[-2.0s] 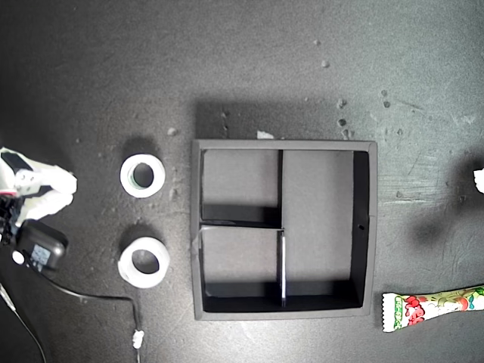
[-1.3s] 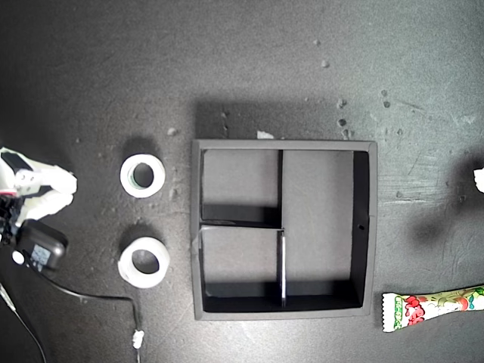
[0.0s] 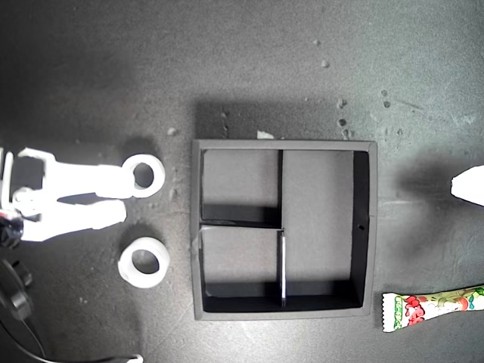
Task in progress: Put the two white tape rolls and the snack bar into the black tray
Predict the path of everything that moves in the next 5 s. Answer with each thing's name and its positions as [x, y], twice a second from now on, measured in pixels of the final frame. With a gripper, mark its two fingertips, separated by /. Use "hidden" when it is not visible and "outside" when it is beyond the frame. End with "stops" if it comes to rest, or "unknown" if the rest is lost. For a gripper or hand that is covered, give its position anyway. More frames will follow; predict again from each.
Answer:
small white tape roll: [143, 175] [143, 175] [143, 175] [144, 175] [149, 181] [153, 188] [191, 213] [241, 269] [238, 287] [242, 275] [242, 275]
robot's left gripper: [137, 203]/[142, 189] [121, 211]/[132, 195] [122, 209]/[134, 194] [130, 206]/[143, 191] [130, 201]/[142, 186] [129, 196]/[131, 193] [180, 236]/[182, 234] [230, 286]/[232, 285] [222, 307]/[224, 306] [224, 303]/[238, 293] [193, 298]/[205, 290]
robot's right gripper: [447, 190]/[447, 190] [451, 192]/[451, 191] [452, 191]/[452, 191] [453, 202]/[453, 201] [451, 206]/[451, 206] [456, 242]/[456, 209] [479, 295]/[472, 256] outside/[422, 335] [451, 337]/[436, 302] [459, 329]/[448, 301] [459, 301]/[458, 298]

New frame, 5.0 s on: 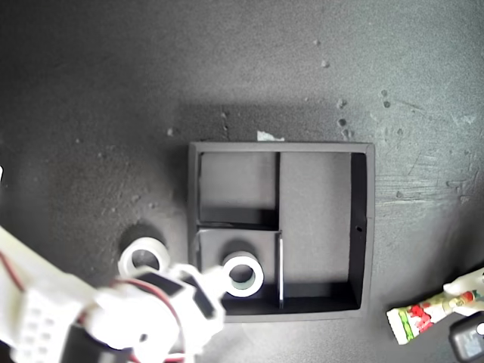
large white tape roll: [144, 262] [144, 262] [144, 262] [146, 262] [167, 254] [202, 240] [231, 223] [240, 200] stops
colorful wrapped snack bar: [458, 299] [467, 245] [433, 242] [413, 246] [387, 239] [351, 227] [322, 217] stops
robot's left gripper: [193, 298]/[205, 290] [89, 298]/[98, 283] [108, 294]/[117, 279] [127, 291]/[137, 276] [138, 280]/[147, 267] [123, 276]/[124, 274] [217, 241]/[219, 239] [224, 219]/[238, 204] [120, 178]/[120, 176] [74, 201]/[75, 200] [90, 204]/[90, 203]
robot's right gripper: [459, 301]/[458, 298] [457, 252]/[459, 248] [435, 249]/[433, 245] [403, 265]/[400, 263] [392, 261]/[389, 259] [358, 226]/[355, 224] [381, 248]/[335, 223] [411, 306]/[409, 304] outside outside [461, 184]/[461, 184]

